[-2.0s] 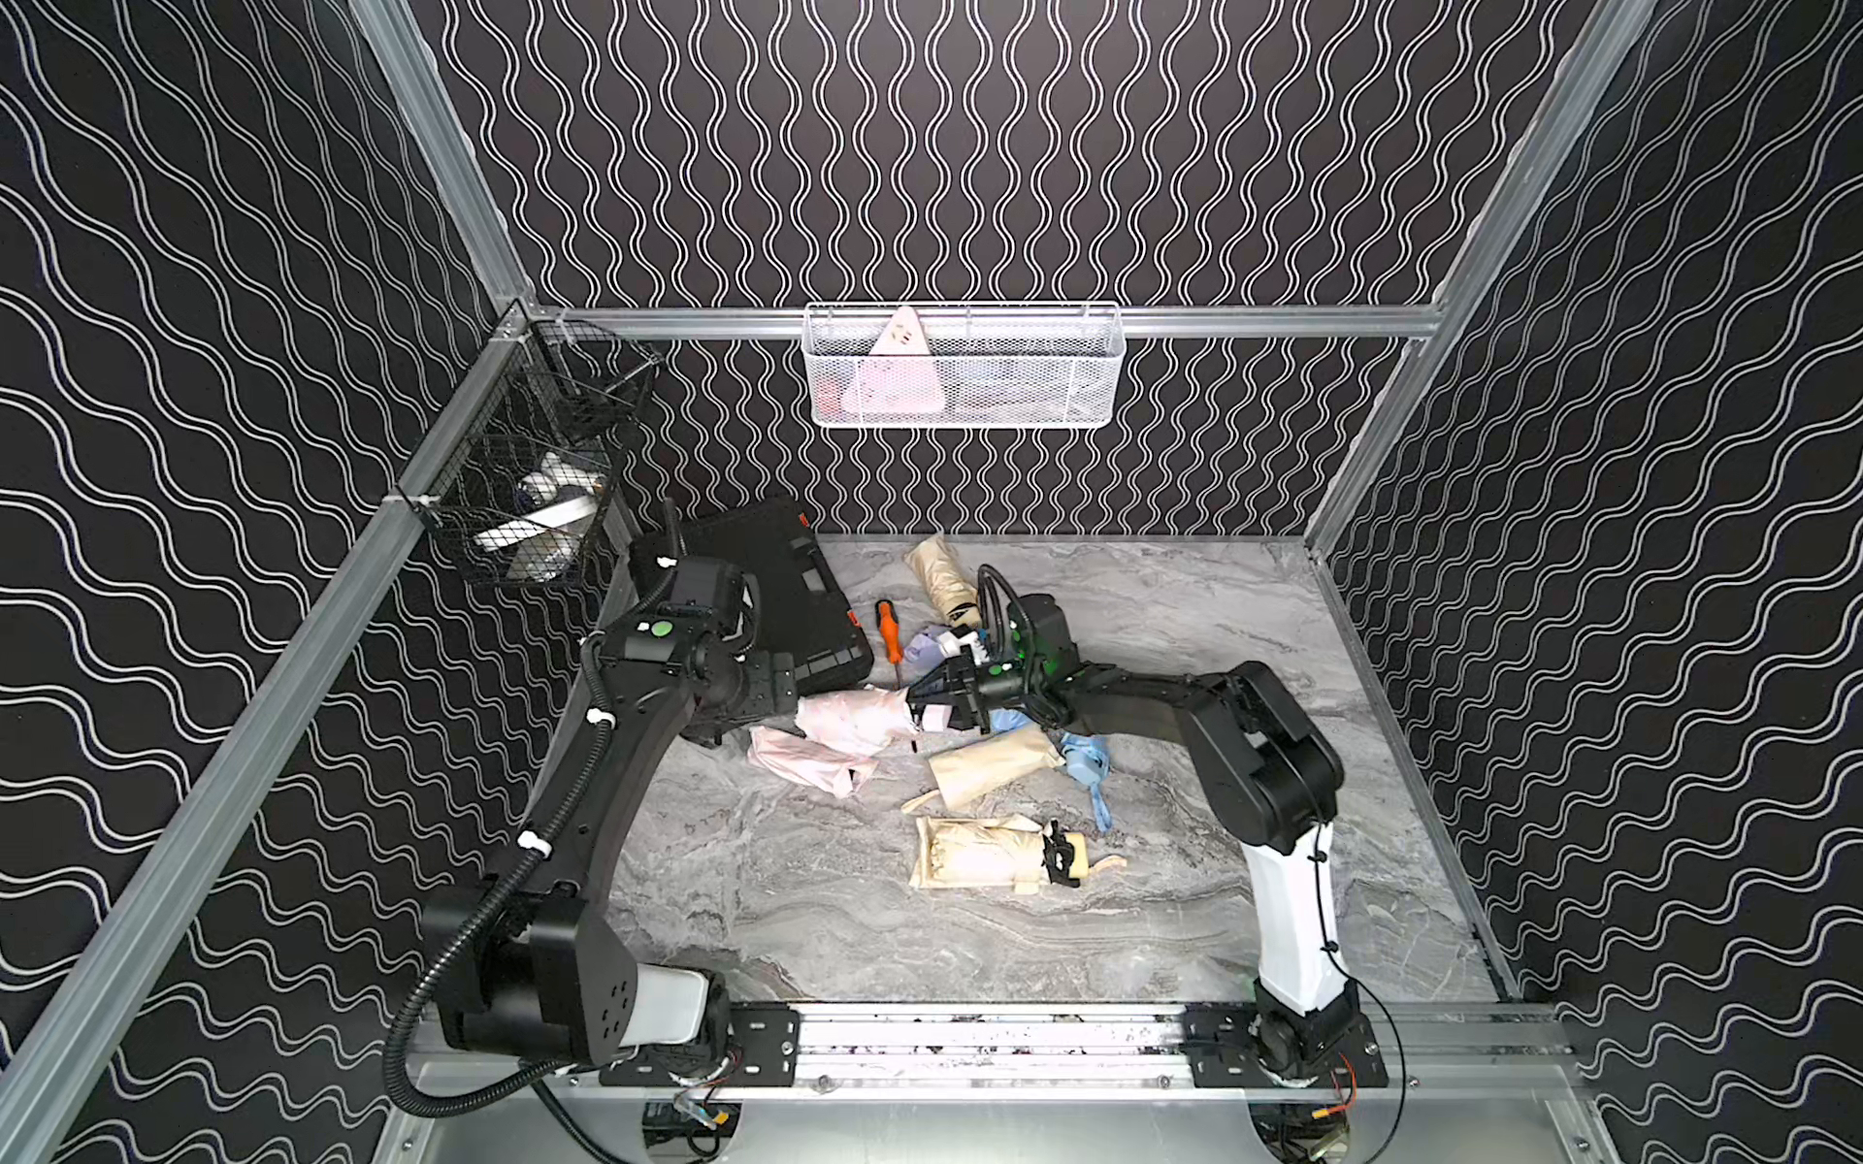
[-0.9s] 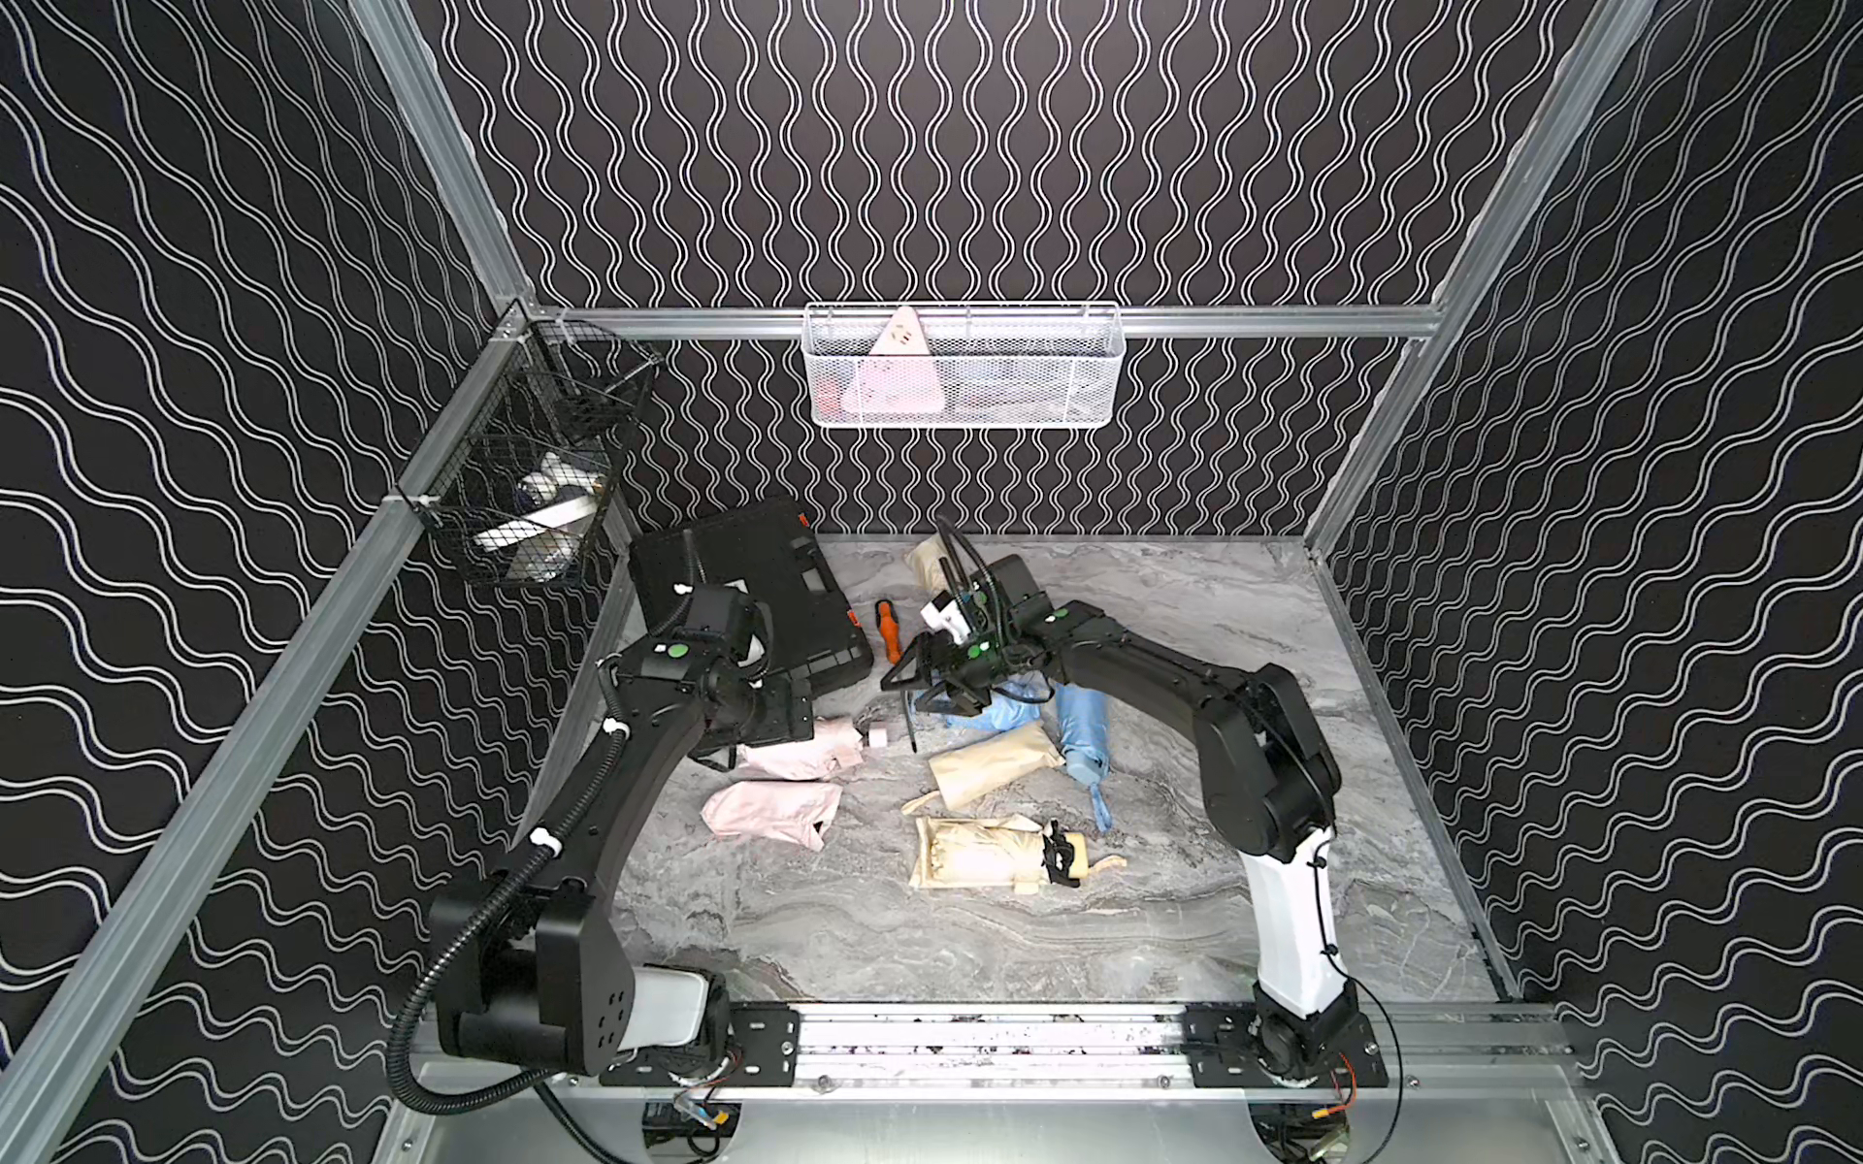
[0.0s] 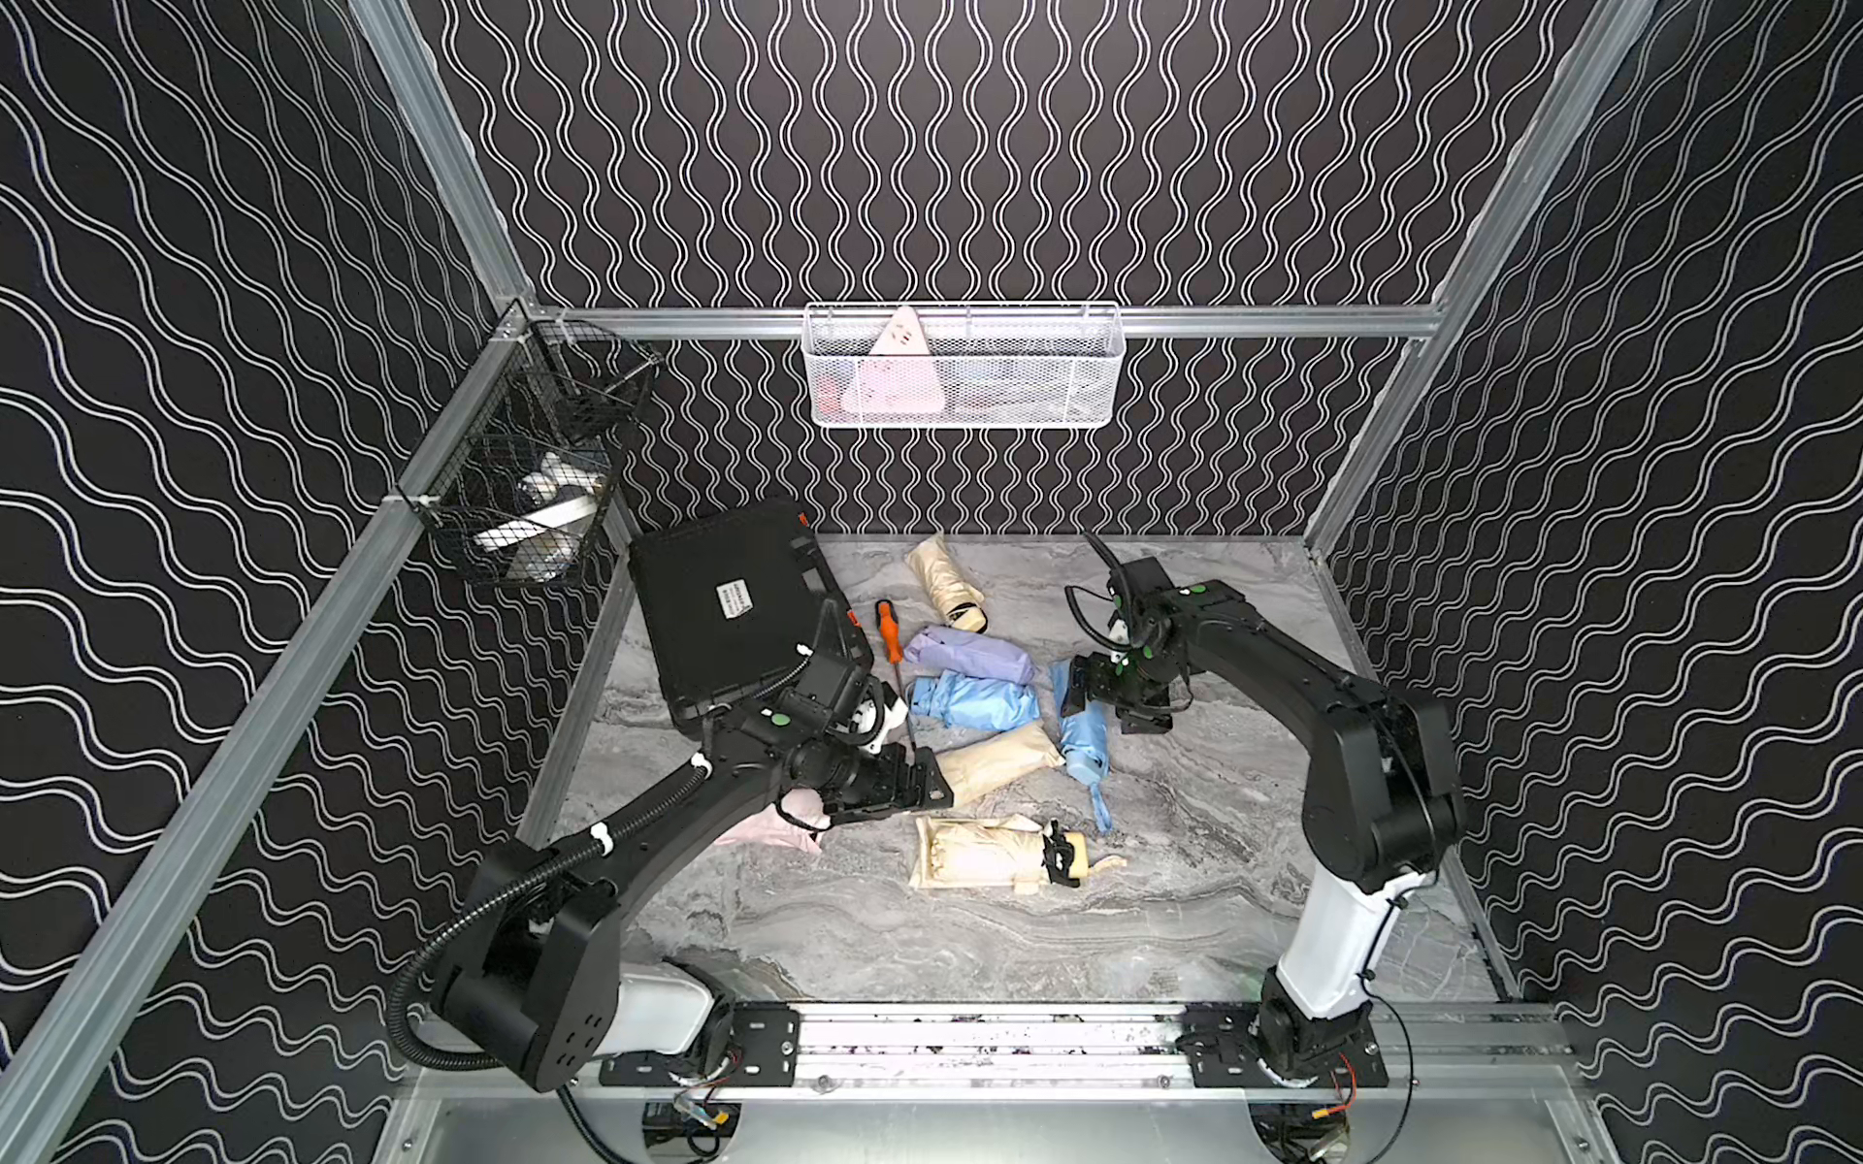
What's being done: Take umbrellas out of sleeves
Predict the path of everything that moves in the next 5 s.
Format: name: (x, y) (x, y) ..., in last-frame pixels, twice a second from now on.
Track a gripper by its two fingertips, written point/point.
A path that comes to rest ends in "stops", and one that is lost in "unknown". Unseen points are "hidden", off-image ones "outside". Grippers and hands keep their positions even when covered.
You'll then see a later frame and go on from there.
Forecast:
blue folded umbrella: (1080, 727) (1081, 727) (1083, 727) (1090, 685) (1036, 680) (1002, 686) (984, 691) (977, 693) (972, 693) (964, 690) (952, 687)
blue sleeve: (1080, 716) (1081, 716) (1083, 716) (1090, 676) (1033, 669) (997, 674) (979, 679) (974, 681) (967, 681) (955, 680) (940, 678)
robot's left gripper: (891, 811)/(952, 800) (888, 818)/(950, 808) (890, 819)/(952, 810) (897, 800)/(958, 792) (925, 687)/(967, 664) (958, 663)/(983, 635) (965, 663)/(984, 635) (970, 660)/(981, 640) (974, 658)/(979, 645) (936, 659)/(945, 642) (910, 657)/(917, 633)
robot's right gripper: (1064, 712)/(1121, 729) (1056, 717)/(1108, 731) (1069, 727)/(1099, 735) (1092, 688)/(1115, 698) (1020, 673)/(1026, 691) (972, 690)/(976, 707) (964, 692)/(967, 708) (961, 690)/(964, 707) (960, 682)/(967, 712) (1061, 631)/(1080, 659) (996, 711)/(1011, 729)

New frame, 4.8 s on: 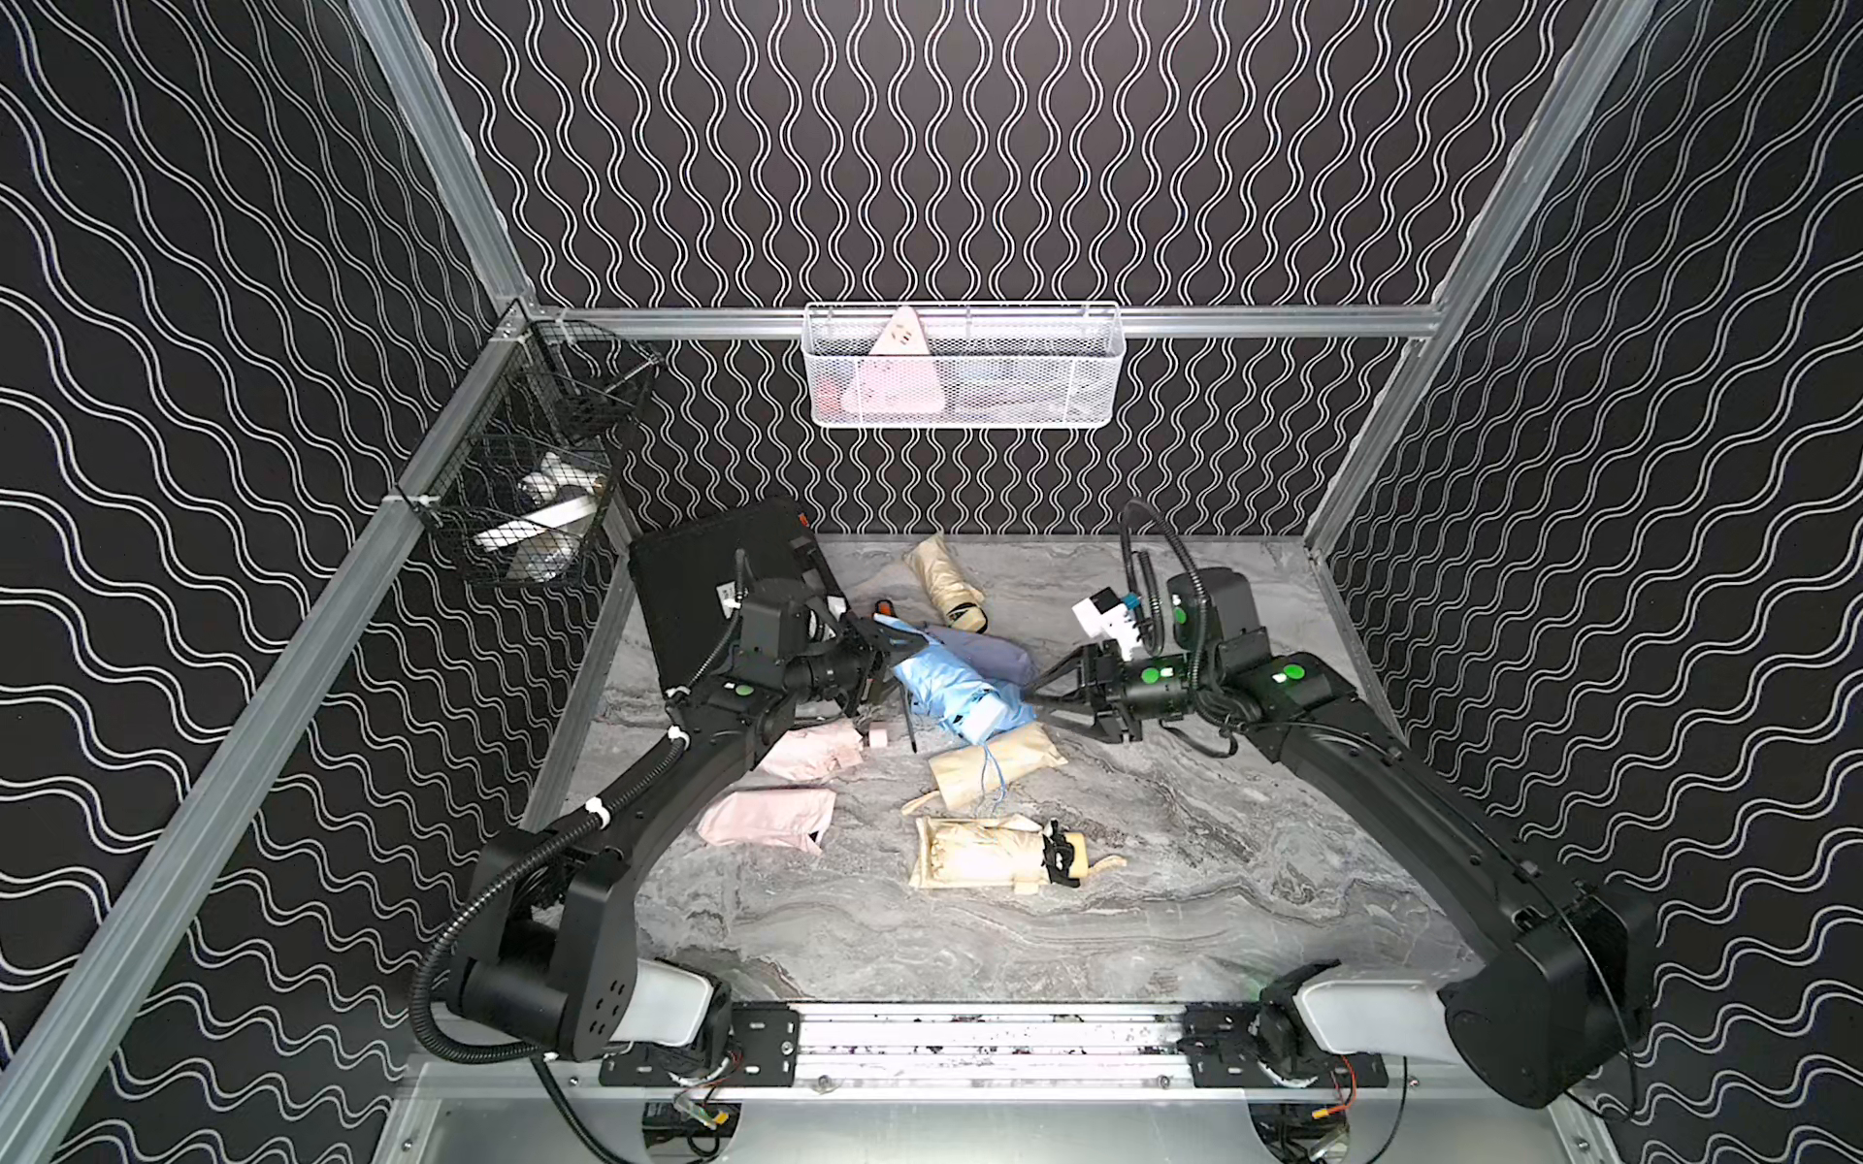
robot's left gripper: (916, 662)/(924, 639) (907, 664)/(912, 639) (905, 667)/(910, 643) (903, 666)/(907, 641) (898, 666)/(903, 642) (896, 669)/(900, 644) (891, 690)/(903, 639) (862, 686)/(908, 643) (875, 664)/(912, 634) (884, 656)/(902, 641) (885, 653)/(888, 652)
robot's right gripper: (1023, 694)/(1037, 714) (986, 702)/(999, 720) (980, 694)/(993, 711) (969, 689)/(981, 706) (958, 691)/(972, 710) (955, 697)/(962, 708) (969, 698)/(975, 710) (1011, 672)/(1012, 686) (1017, 687)/(1017, 702) stops

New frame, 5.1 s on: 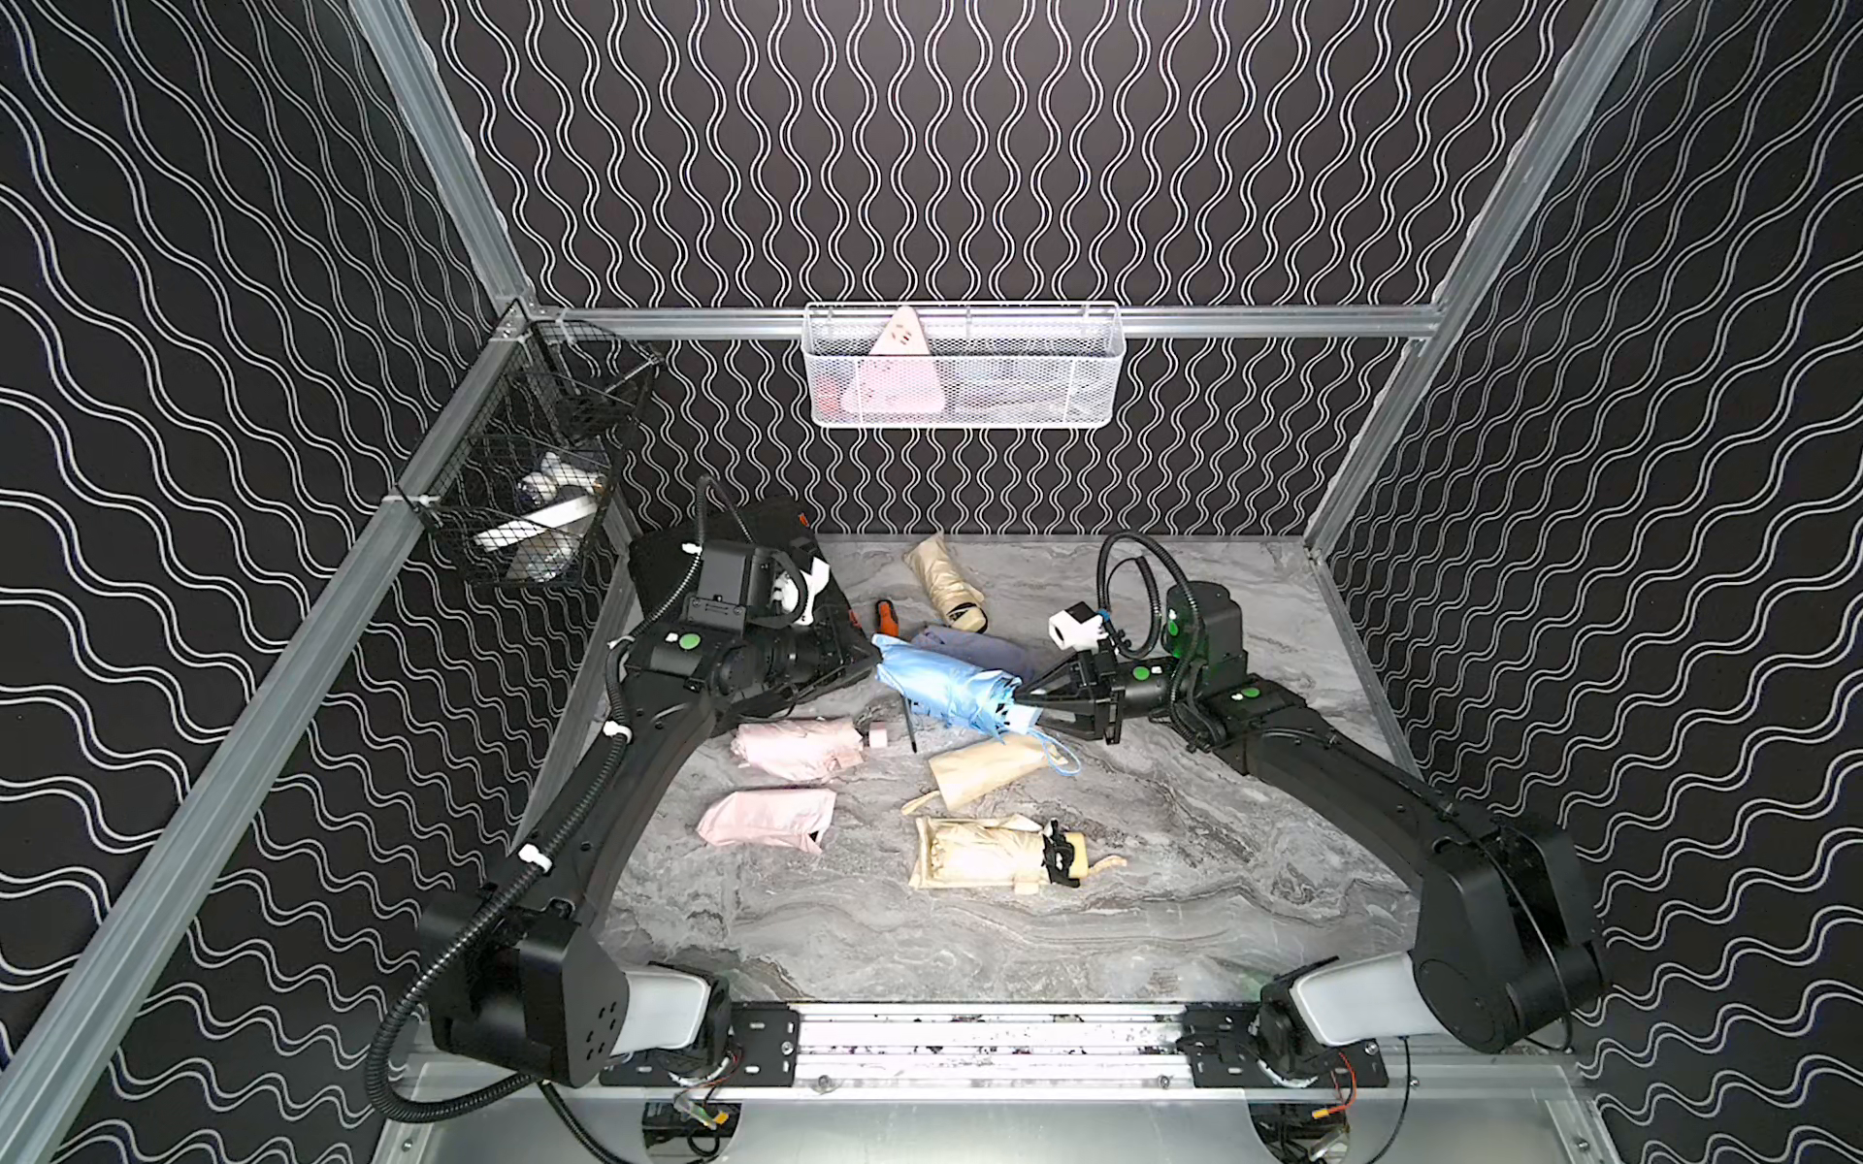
blue folded umbrella: (964, 687) (964, 693) (975, 674) (973, 644) (967, 633) (963, 648) (938, 688) (910, 758) (883, 833) (863, 888) (886, 907)
blue sleeve: (940, 678) (908, 672) (877, 675) (869, 737) (883, 790) (891, 839) (850, 881) (818, 917) stops
robot's left gripper: (876, 655)/(879, 653) (831, 653)/(834, 651) (789, 651)/(793, 651) (810, 689)/(814, 688) (860, 733)/(863, 732) (873, 794)/(875, 792) (805, 837)/(807, 834) (766, 858)/(768, 856) (781, 877)/(783, 874) (787, 874)/(789, 871) (777, 864)/(796, 829)
robot's right gripper: (1016, 697)/(1017, 711) (1019, 699)/(1019, 713) (1044, 672)/(1044, 686) (1039, 638)/(1038, 652) (1025, 647)/(1024, 661) (1019, 661)/(1020, 674) (995, 688)/(998, 702) (954, 758)/(959, 769) (930, 846)/(938, 856) (902, 889)/(911, 898) (940, 908)/(950, 915)

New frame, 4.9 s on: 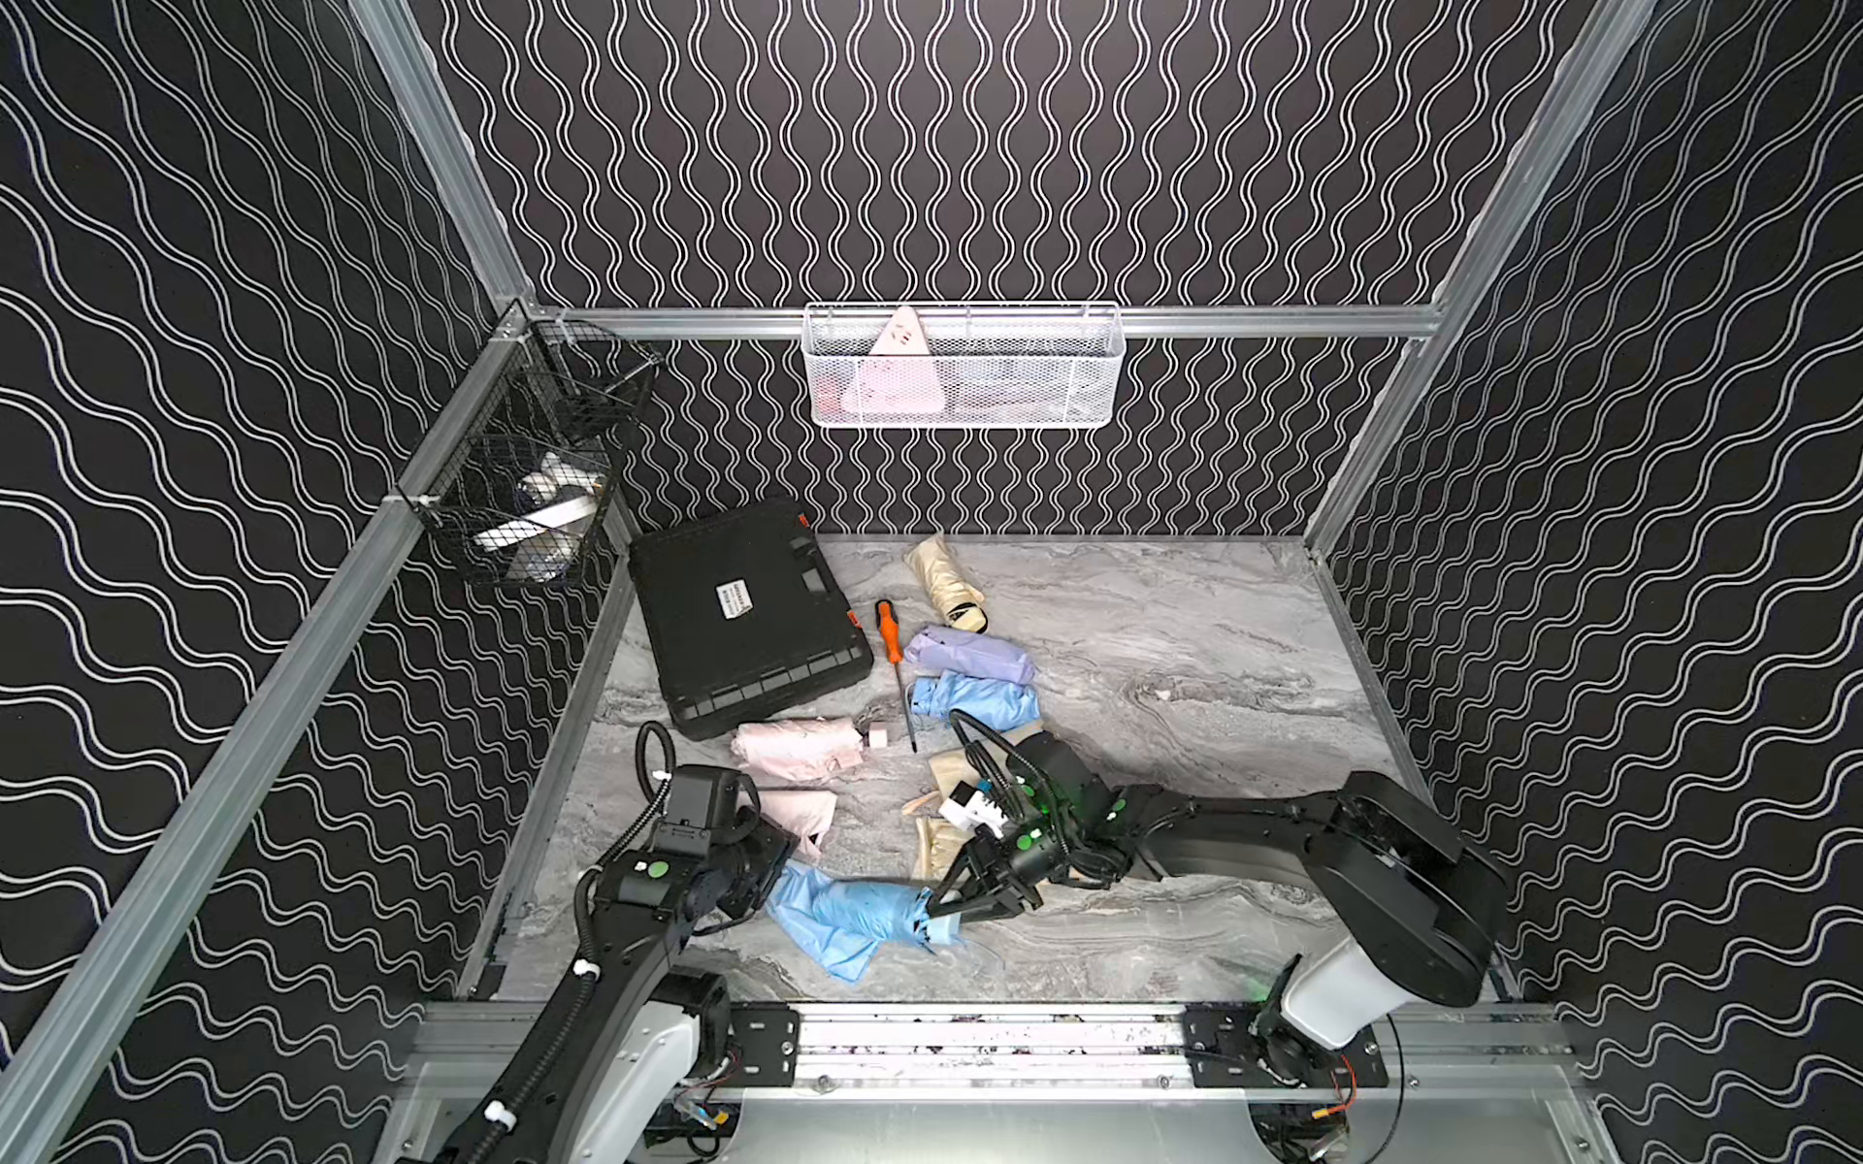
blue folded umbrella: (885, 911) (891, 879) (844, 885) (847, 895) stops
robot's left gripper: (778, 868)/(796, 837) (767, 812)/(804, 771) (742, 769)/(790, 735) (750, 780)/(799, 747) (746, 779)/(800, 749) (761, 790)/(815, 761) (785, 785)/(841, 759) (802, 774)/(865, 756) (818, 778)/(884, 765) (845, 801)/(911, 783) (832, 813)/(895, 786)
robot's right gripper: (931, 910)/(941, 917) (939, 879)/(948, 885) (889, 884)/(899, 889) (889, 897)/(900, 903) (893, 912)/(908, 916) (891, 899)/(932, 904) (875, 846)/(920, 847) (908, 720)/(954, 727) (967, 620)/(1025, 632) (962, 656)/(1021, 660) (952, 692)/(1003, 687)

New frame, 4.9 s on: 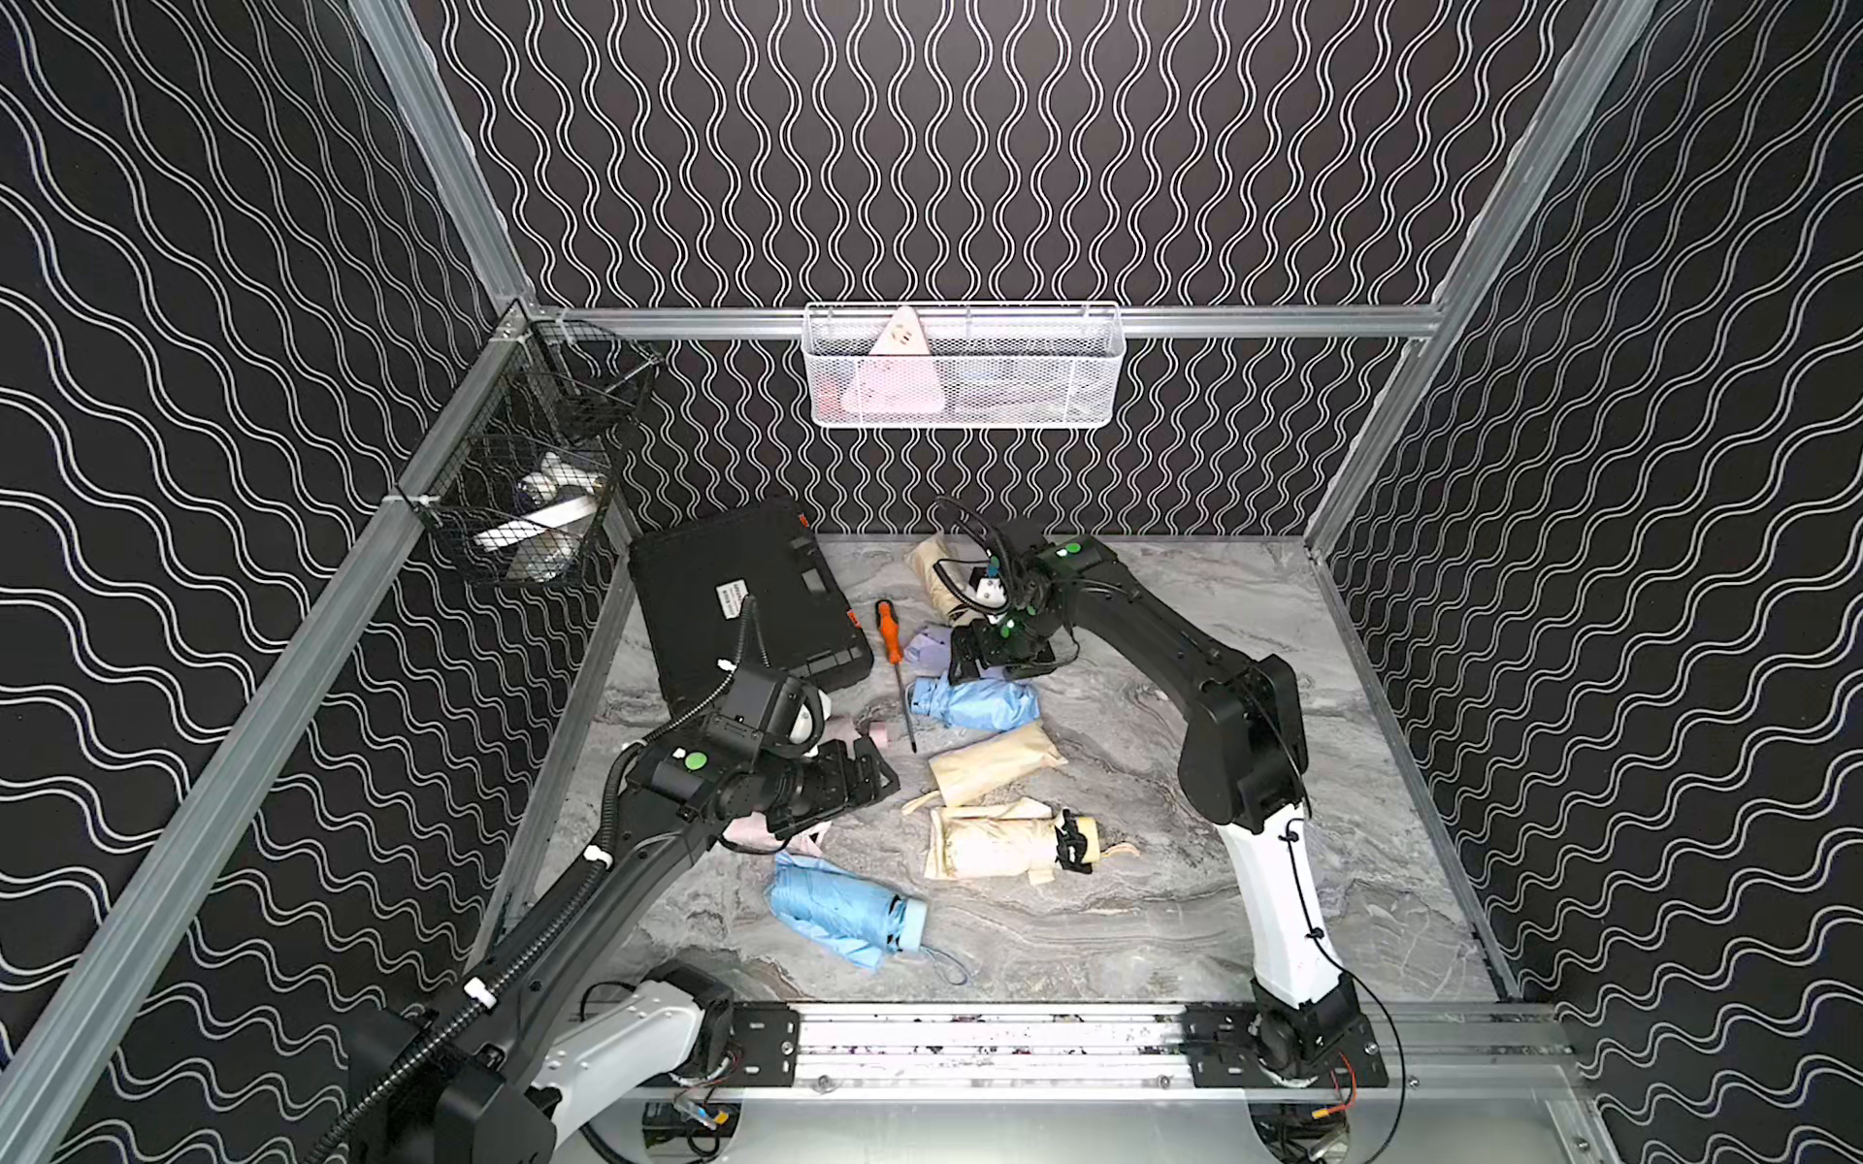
light blue sleeved umbrella: (975, 701) (975, 703) (979, 683) (971, 682) (967, 687) (965, 687) (964, 687) (990, 677) (1023, 672) (1028, 696) (1034, 702)
robot's left gripper: (834, 809)/(898, 783) (827, 830)/(891, 801) (820, 846)/(885, 815) (819, 858)/(883, 823) (819, 861)/(880, 825) (810, 874)/(874, 837) (804, 876)/(869, 839) (801, 869)/(866, 833) (866, 772)/(913, 744) (946, 746)/(993, 739) (982, 747)/(1033, 745)
robot's right gripper: (952, 680)/(1005, 677) (947, 719)/(995, 704) (956, 697)/(1005, 671) (928, 687)/(979, 680) (952, 701)/(1004, 682) (956, 710)/(1004, 688) (958, 706)/(983, 695) (965, 667)/(991, 669) (1005, 667)/(1027, 691) (1007, 695)/(1030, 722) (1015, 703)/(1039, 731)

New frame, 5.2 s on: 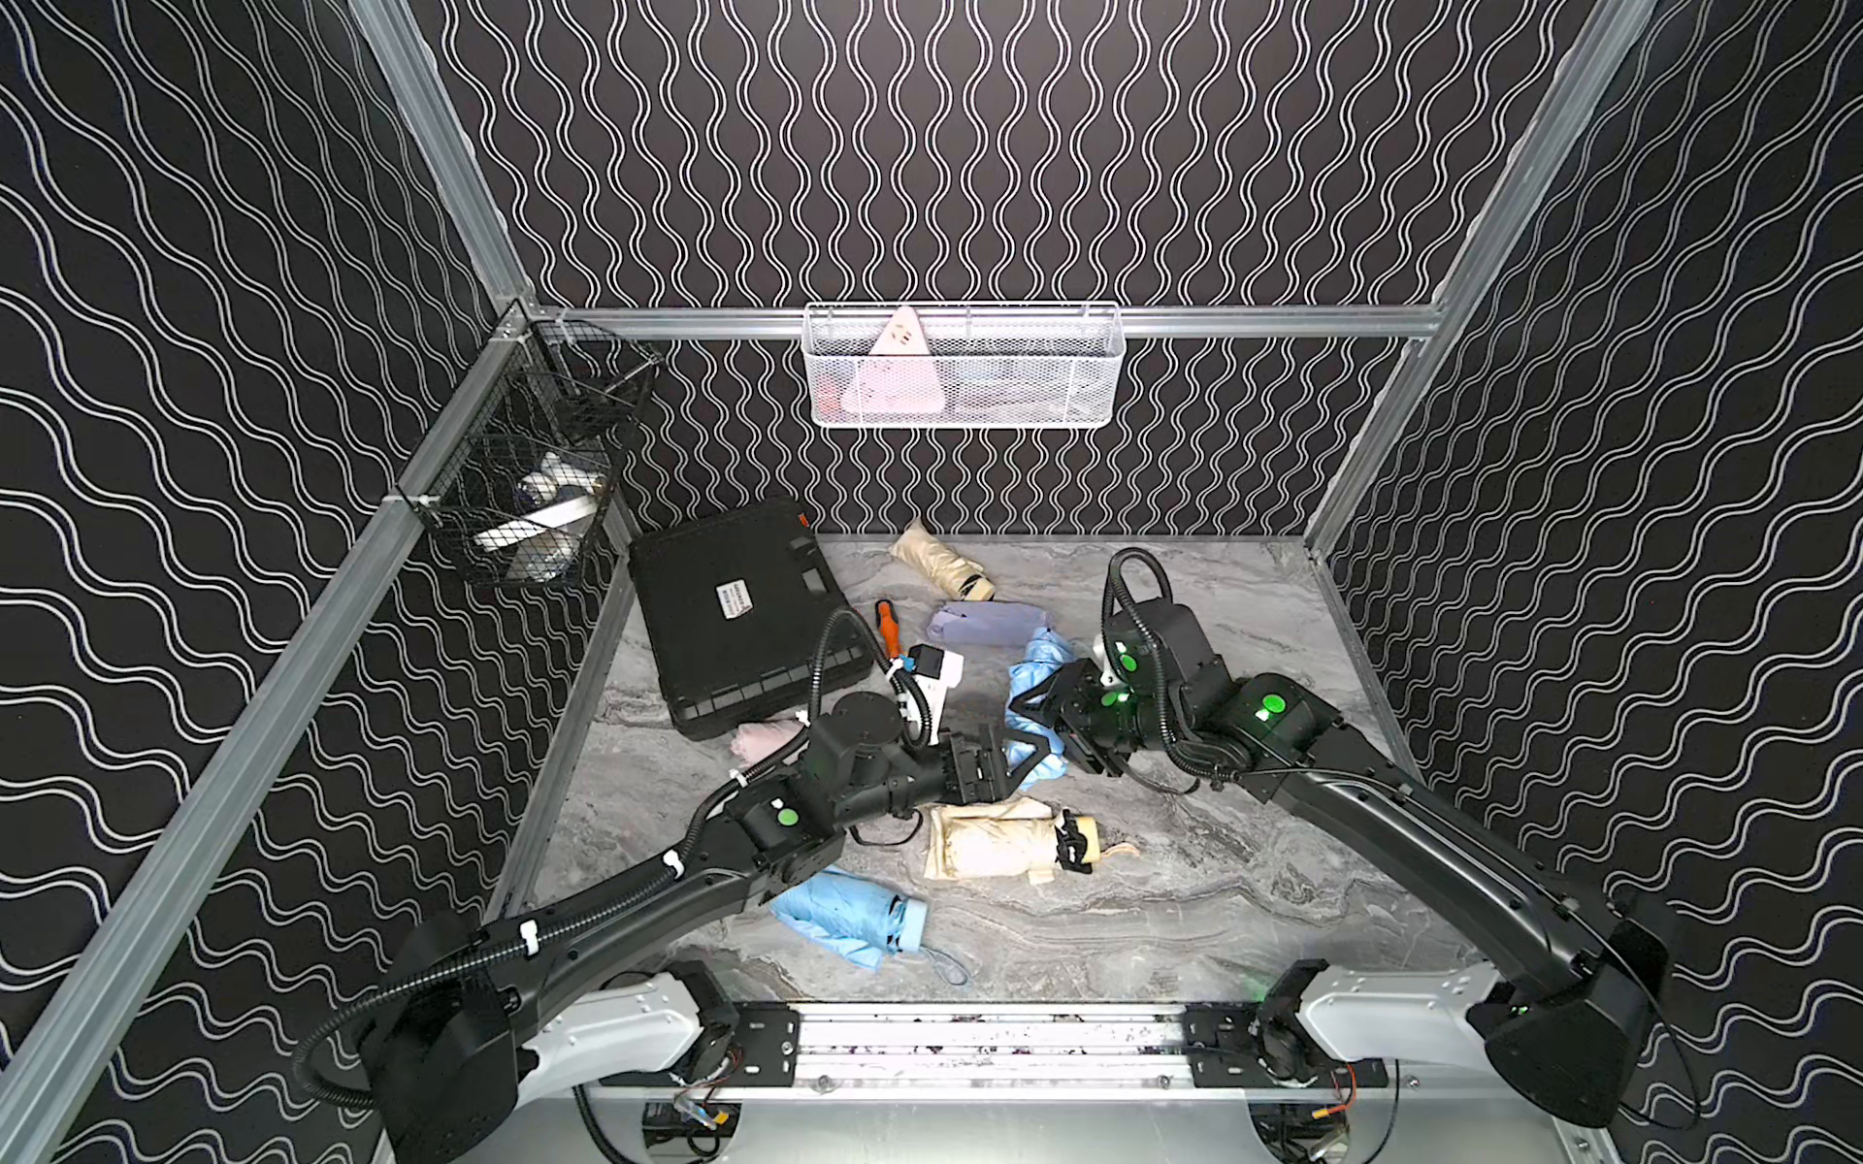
light blue sleeved umbrella: (1036, 704) (1029, 704) (1022, 701) (1026, 702) (1033, 703) (1039, 704) (1048, 694) (1058, 676) (1050, 651) stops
robot's left gripper: (997, 746)/(1048, 745) (1017, 736)/(1052, 736) (1014, 735)/(1036, 734) (1001, 725)/(1018, 724) (1020, 725)/(1027, 718) (1029, 727)/(1033, 719) (1024, 745)/(1030, 731) (1004, 720)/(1016, 691) (1014, 670)/(1010, 630) (1043, 678)/(1039, 647) (1043, 676)/(1038, 652)
robot's right gripper: (1014, 705)/(1037, 733) (1002, 706)/(1024, 734) (996, 705)/(1019, 735) (1023, 678)/(1059, 726) (1043, 663)/(1061, 713) (1040, 658)/(1053, 698) (1051, 676)/(1055, 695) (1075, 649)/(1077, 670) (1071, 611)/(1071, 632) (1070, 608)/(1069, 630) (1068, 625)/(1071, 646)

